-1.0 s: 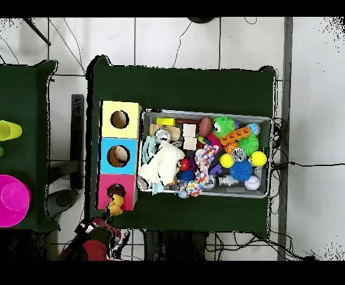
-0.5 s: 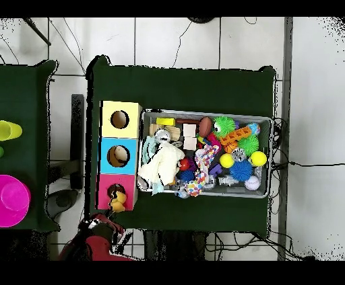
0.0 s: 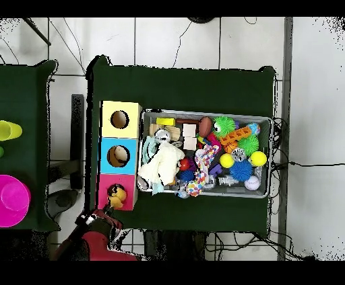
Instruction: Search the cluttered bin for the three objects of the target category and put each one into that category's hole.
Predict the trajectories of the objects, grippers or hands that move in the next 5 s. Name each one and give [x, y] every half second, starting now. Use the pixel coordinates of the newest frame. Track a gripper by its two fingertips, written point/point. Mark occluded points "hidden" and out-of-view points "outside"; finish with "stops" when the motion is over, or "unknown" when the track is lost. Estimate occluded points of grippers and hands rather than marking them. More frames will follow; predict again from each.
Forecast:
yellow-orange toy: [118, 197] [109, 193] [107, 189] [108, 188] [112, 186] [111, 187] [107, 190] [113, 191] [120, 193] [118, 195] [116, 197]
gripper: [111, 208]/[111, 208] [104, 203]/[104, 203] [102, 199]/[102, 199] [103, 197]/[103, 197] [109, 194]/[109, 194] [108, 196]/[108, 196] [102, 200]/[102, 200] [111, 200]/[111, 200] [121, 203]/[121, 203] [118, 205]/[118, 205] [113, 208]/[113, 208]

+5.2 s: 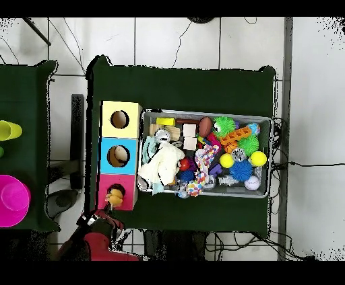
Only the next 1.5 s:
gripper: [111, 207]/[114, 209] [108, 205]/[118, 211] [109, 210]/[119, 216] [121, 207]/[131, 213]

